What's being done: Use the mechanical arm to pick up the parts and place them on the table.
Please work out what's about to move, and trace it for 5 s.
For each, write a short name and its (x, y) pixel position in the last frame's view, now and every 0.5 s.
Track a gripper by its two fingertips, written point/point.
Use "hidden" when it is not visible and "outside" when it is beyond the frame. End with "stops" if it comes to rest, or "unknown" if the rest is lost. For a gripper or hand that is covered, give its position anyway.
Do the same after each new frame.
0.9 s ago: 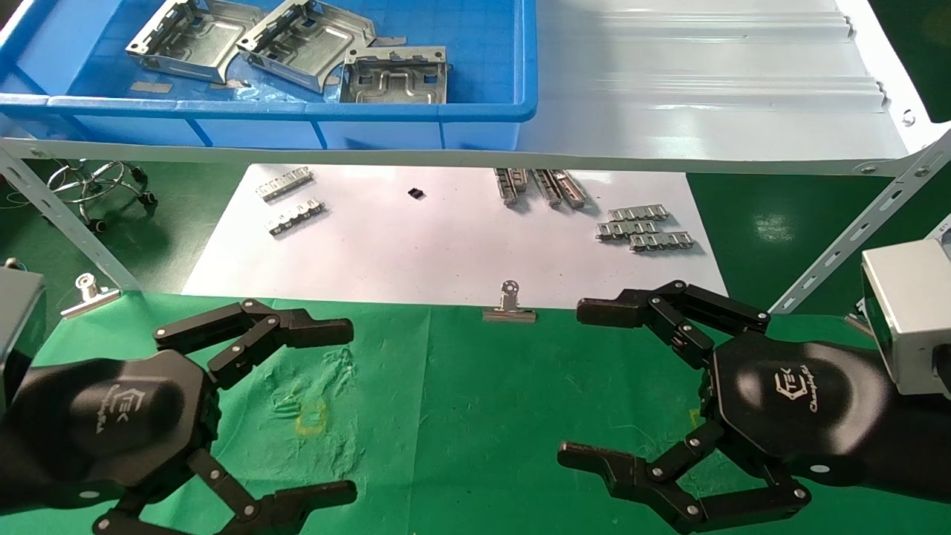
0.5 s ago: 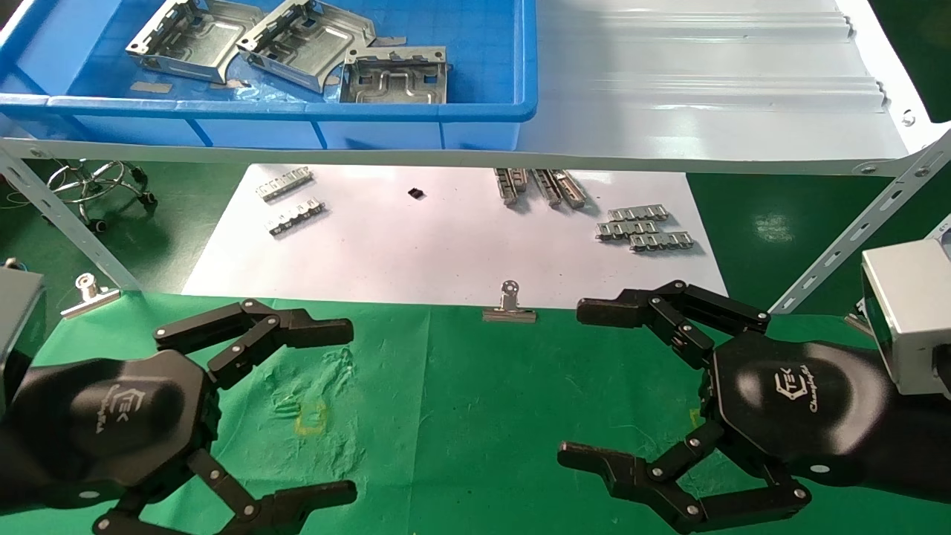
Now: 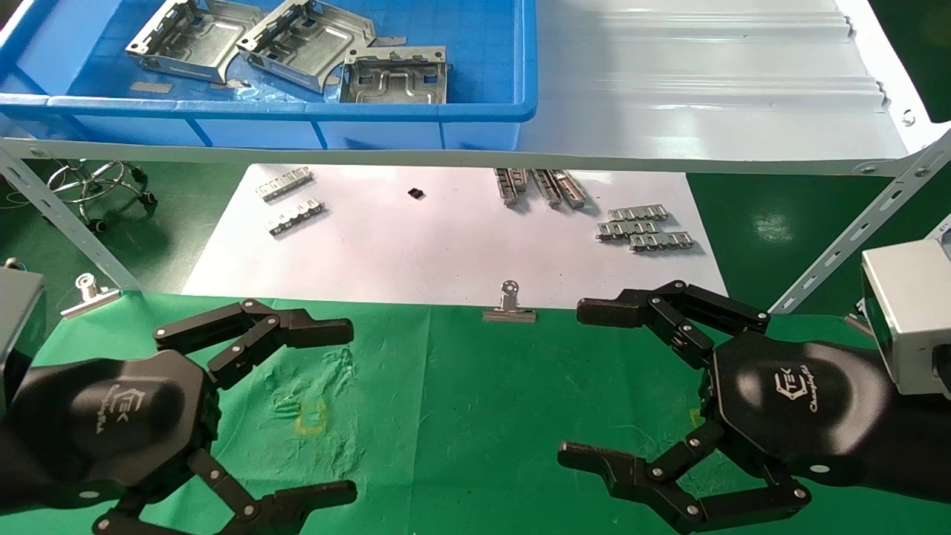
square silver metal bracket: (395, 80) (395, 80) (395, 80) (395, 80) (395, 80) (395, 80) (399, 78) (409, 75) (422, 67) (421, 46) (391, 31)
robot's left gripper: (319, 502)/(325, 368) (334, 428)/(329, 310) (376, 223)/(346, 143) (395, 83)/(353, 21) (389, 51)/outside (402, 80)/(363, 21) (411, 75)/(373, 20) (415, 66)/(385, 24) (410, 58)/(397, 40) (403, 27)/(397, 18) outside
robot's right gripper: (521, 458)/(535, 321) (518, 452)/(531, 324) (507, 428)/(517, 339) (501, 396)/(505, 364) (501, 383)/(502, 375) stops

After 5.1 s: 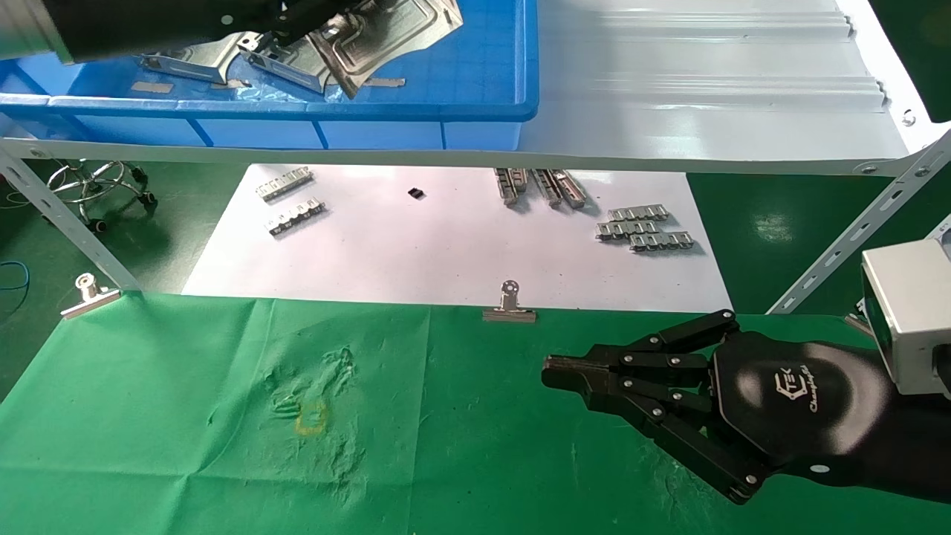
square silver metal bracket: (383, 28) (321, 202) (258, 376) (279, 459) (292, 444) (296, 435) stops
robot's left gripper: outside (321, 110)/(318, 96) (284, 335)/(286, 322) (298, 427)/(301, 416) (310, 415)/(312, 406) (314, 409)/(315, 399) (312, 408)/(315, 393) (319, 418)/(322, 376) (334, 432)/(335, 359) (342, 437)/(340, 348) (337, 451)/(336, 347)
robot's right gripper: (501, 383)/(502, 376) (501, 383)/(502, 376) (501, 383)/(502, 376) (501, 383)/(502, 376) (501, 383)/(502, 376) (501, 383)/(502, 376) (501, 383)/(502, 376) (501, 383)/(502, 376) (501, 387)/(503, 372) (502, 409)/(509, 353) (513, 443)/(525, 329)

